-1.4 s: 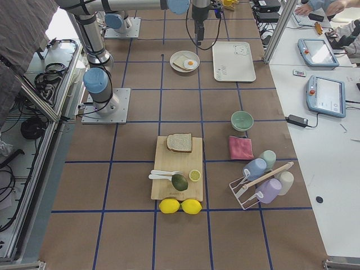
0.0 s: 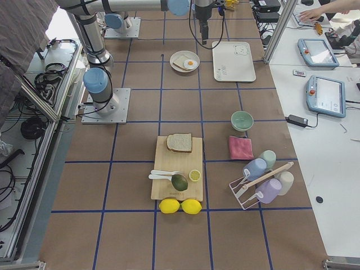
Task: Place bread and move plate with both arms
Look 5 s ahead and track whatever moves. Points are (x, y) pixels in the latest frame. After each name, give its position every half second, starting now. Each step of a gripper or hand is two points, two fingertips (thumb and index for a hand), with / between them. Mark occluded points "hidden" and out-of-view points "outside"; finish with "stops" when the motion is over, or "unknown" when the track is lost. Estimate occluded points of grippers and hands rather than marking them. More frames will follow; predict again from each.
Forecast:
human hand (left in image): (303, 20)/(299, 18) (306, 16)/(303, 14) (310, 12)/(306, 10) (312, 10)/(309, 8) stops
robot's right gripper: (202, 33)/(204, 44) (203, 34)/(205, 44) (204, 34)/(205, 45) (206, 44)/(206, 56) (205, 79)/(204, 94) (196, 120)/(196, 137) (183, 134)/(181, 150) (178, 141)/(176, 153) (179, 143)/(177, 155) (179, 145)/(177, 155) (178, 148)/(177, 154)

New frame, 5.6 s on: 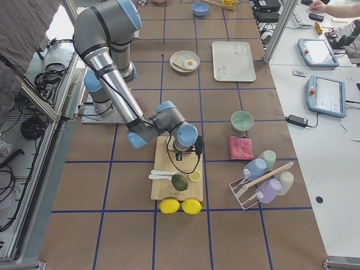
brown-crusted bread slice: (179, 143) (182, 137) (185, 119) (189, 90) (192, 62) (191, 54) (186, 57) stops
robot's left gripper: outside outside outside outside outside outside outside outside (188, 18)/(191, 23) (181, 46)/(183, 51) (182, 54)/(184, 58)
robot's right gripper: (177, 151)/(177, 152) (179, 147)/(179, 148) (184, 123)/(185, 124) (193, 78)/(193, 78) (192, 56)/(192, 56) (185, 56)/(185, 56) (183, 58)/(183, 59) (190, 53)/(188, 60) (208, 44)/(207, 56) (206, 32)/(209, 43) (200, 30)/(203, 41)

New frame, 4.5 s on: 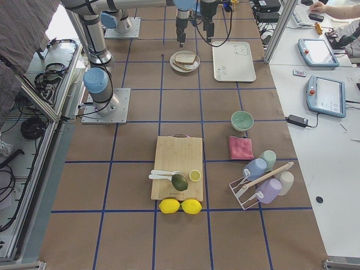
brown-crusted bread slice: (186, 59) (186, 59) (186, 59) (186, 58) (189, 57) (192, 55) (207, 54) (223, 52) (232, 52) stops
round cream plate: (184, 61) (184, 61) (184, 61) (185, 61) (188, 60) (192, 58) (206, 57) (223, 55) (232, 55) (233, 57) (233, 58)
pale bread slice with fried egg: (184, 62) (184, 62) (184, 62) (184, 62) (188, 61) (191, 59) (205, 58) (222, 56) (231, 56) stops
robot's left gripper: (181, 45)/(183, 50) (182, 54)/(184, 58) (183, 58)/(185, 61) (184, 59)/(186, 60) (186, 58)/(186, 58) (190, 54)/(190, 54) (206, 46)/(206, 46) (224, 49)/(224, 49) (227, 54)/(228, 54) (224, 47)/(229, 48) (208, 21)/(213, 24)
robot's right gripper: (207, 33)/(210, 44) (200, 30)/(203, 41) stops

